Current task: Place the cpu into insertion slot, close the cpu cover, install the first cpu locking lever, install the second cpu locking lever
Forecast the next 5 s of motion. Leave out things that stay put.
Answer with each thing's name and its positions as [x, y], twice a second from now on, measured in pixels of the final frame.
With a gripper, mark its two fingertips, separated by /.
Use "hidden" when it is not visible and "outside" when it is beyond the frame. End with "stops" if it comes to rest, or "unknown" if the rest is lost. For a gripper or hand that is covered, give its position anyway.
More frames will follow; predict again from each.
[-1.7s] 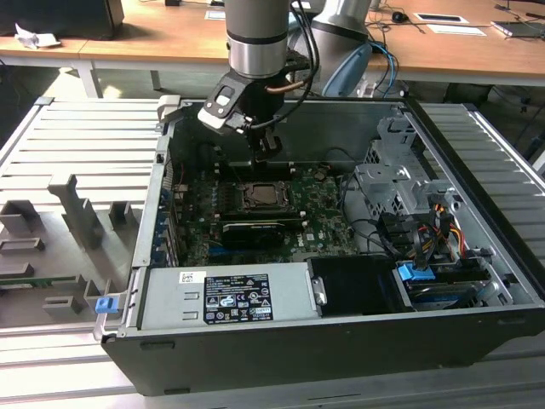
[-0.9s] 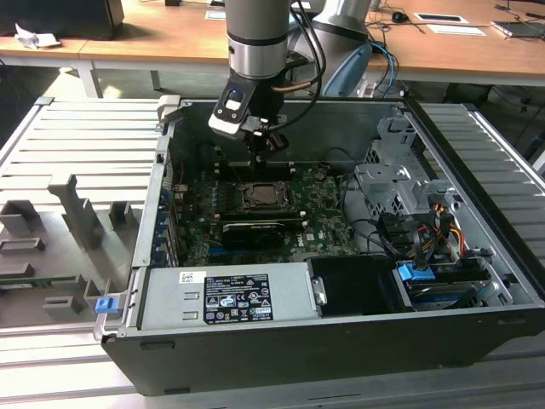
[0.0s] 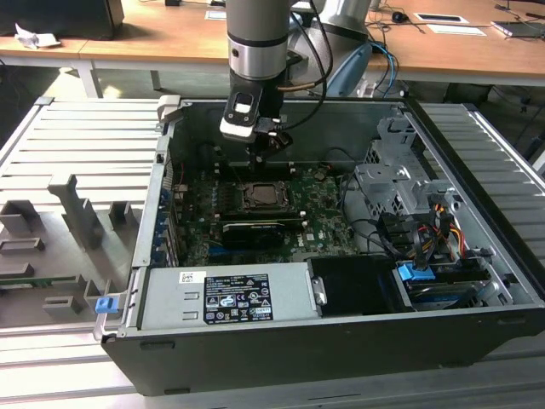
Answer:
gripper: [257, 172]/[256, 171] [256, 171]/[255, 171] [255, 172]/[255, 172] [255, 173]/[254, 173] [254, 173]/[254, 173] [253, 174]/[253, 173] [253, 174]/[253, 174] [249, 174]/[248, 174] [239, 174]/[239, 174] [228, 174]/[227, 174] [222, 174]/[222, 174]

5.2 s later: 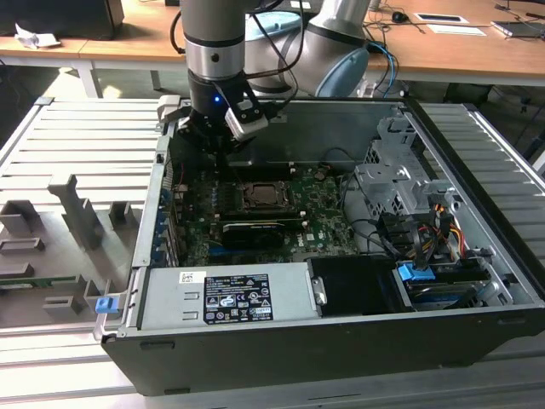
first metal cpu locking lever: [234, 171] [235, 170] [237, 170] [238, 169] [239, 168] [245, 170] [253, 172] [261, 175] stops
gripper: [221, 173]/[221, 173] [220, 170]/[220, 170] [220, 167]/[219, 167] [221, 166]/[220, 166] [230, 166]/[230, 166] [241, 167]/[241, 167] [251, 167]/[251, 167] [255, 166]/[255, 166] [256, 167]/[255, 167] [258, 169]/[257, 169] [259, 171]/[259, 171]

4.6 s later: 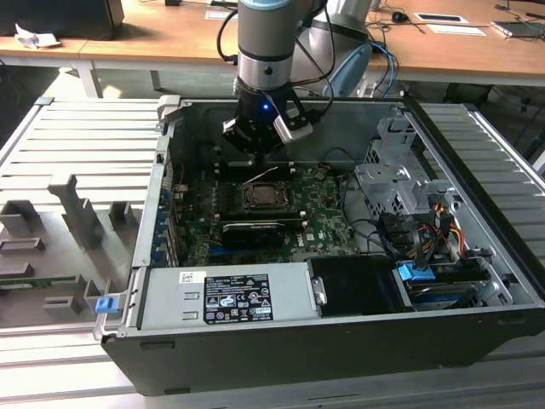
gripper: [258, 169]/[258, 169] [260, 171]/[260, 171] [266, 173]/[266, 173] [268, 175]/[268, 175] [269, 177]/[269, 177] [270, 179]/[269, 179] stops

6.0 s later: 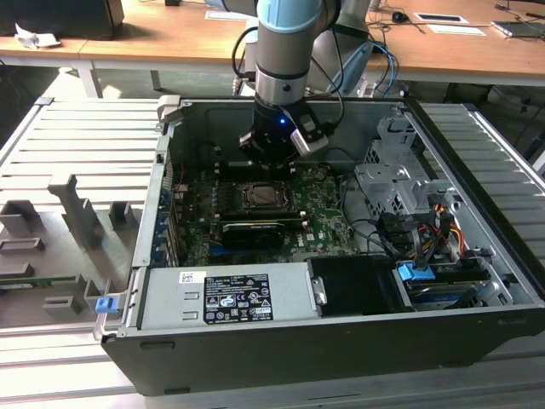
gripper: [271, 179]/[270, 179] [271, 180]/[270, 180] [271, 181]/[271, 181] [271, 182]/[271, 183] [272, 176]/[271, 177] [273, 173]/[273, 173] [275, 184]/[274, 184] [276, 194]/[276, 194] [276, 196]/[276, 196] [270, 199]/[270, 199] [265, 201]/[265, 201]

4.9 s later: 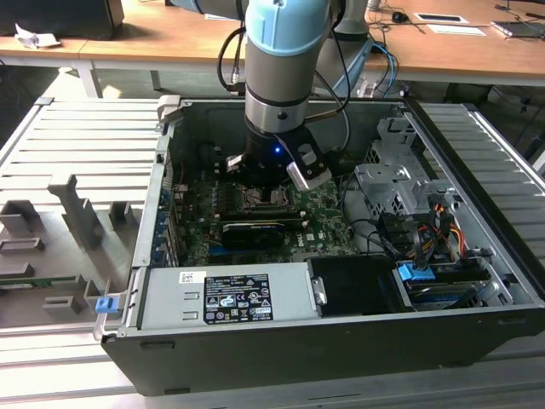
gripper: [266, 201]/[266, 201] [265, 201]/[265, 201] [261, 204]/[260, 204] [253, 205]/[253, 205] [252, 209]/[251, 209] [248, 209]/[247, 209] [246, 211]/[245, 211] [244, 212]/[244, 212] [243, 212]/[243, 212] [242, 212]/[241, 212] [242, 208]/[241, 208]

